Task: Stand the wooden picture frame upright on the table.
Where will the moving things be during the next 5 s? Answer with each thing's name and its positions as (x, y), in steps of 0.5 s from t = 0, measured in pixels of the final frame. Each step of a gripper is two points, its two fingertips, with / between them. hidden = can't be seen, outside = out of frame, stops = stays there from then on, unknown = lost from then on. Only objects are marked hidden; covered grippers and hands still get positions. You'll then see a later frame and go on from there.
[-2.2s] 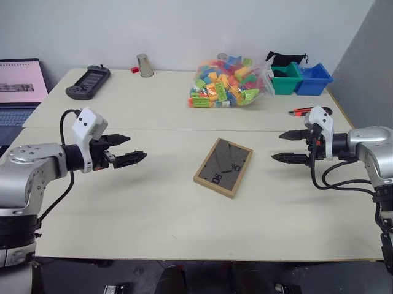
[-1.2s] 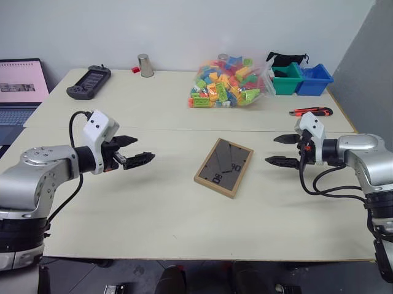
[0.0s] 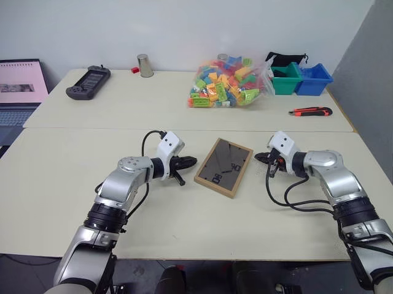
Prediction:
wooden picture frame: (223, 168) (222, 168) (221, 167) (220, 167) (210, 168) (191, 173) (192, 174) stops
left gripper: (196, 159)/(197, 161) (193, 164)/(194, 166) (188, 169)/(189, 171) (188, 170)/(189, 172) (186, 169)/(187, 171) (170, 172)/(171, 175) (170, 177)/(171, 179) (158, 171)/(159, 173) (161, 165)/(161, 167) (172, 171)/(166, 176) (179, 176)/(169, 182)
right gripper: (255, 155)/(254, 157) (251, 153)/(250, 155) (246, 151)/(244, 153) (245, 157)/(244, 159) (230, 165)/(229, 167) (213, 172)/(212, 174) (213, 172)/(212, 174) (234, 167)/(233, 169) (236, 166)/(235, 168) (231, 168)/(230, 170) (225, 171)/(224, 173)

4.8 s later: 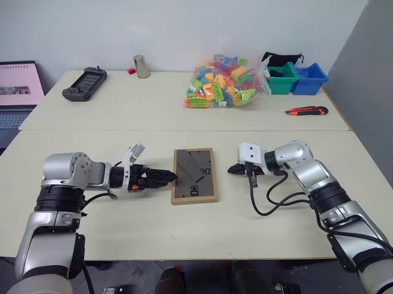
wooden picture frame: (195, 176) (195, 176) (192, 176) (185, 174) (186, 175) (186, 172) (187, 170) (196, 151) stops
left gripper: (178, 177)/(168, 183) (181, 175)/(171, 180) (182, 175)/(173, 180) (184, 175)/(175, 180) (184, 177)/(179, 180) (183, 176)/(180, 179) (183, 175)/(180, 178) (192, 159)/(188, 163) stops
right gripper: (228, 170)/(227, 171) (220, 173)/(219, 175) (214, 174)/(212, 176) (207, 174)/(206, 176) (207, 174)/(206, 176) (219, 167)/(219, 169) (235, 158)/(235, 160) (211, 131)/(209, 142) (203, 132)/(200, 145) (217, 133)/(215, 147) (231, 134)/(230, 150)

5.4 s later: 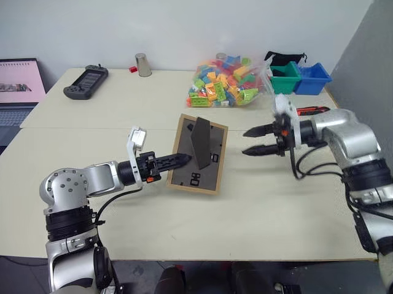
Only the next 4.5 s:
wooden picture frame: (198, 154) (198, 152) (200, 150) (201, 150) (202, 150) (199, 131) (187, 115) (177, 133) (177, 140) (180, 137)
left gripper: (192, 157)/(188, 162) (191, 155)/(188, 159) (194, 152)/(190, 157) (191, 150)/(187, 155) (185, 147)/(181, 153) (156, 136)/(165, 146) (132, 140)/(150, 148) (126, 147)/(146, 154) (127, 149)/(147, 158) (130, 150)/(149, 159)
right gripper: (243, 135)/(241, 152) (232, 144)/(232, 150) (215, 147)/(214, 135) (211, 146)/(210, 134) (211, 144)/(210, 137) (205, 131)/(207, 124) (188, 127)/(193, 121) (178, 147)/(184, 142) (177, 162)/(184, 150) (184, 167)/(190, 149)

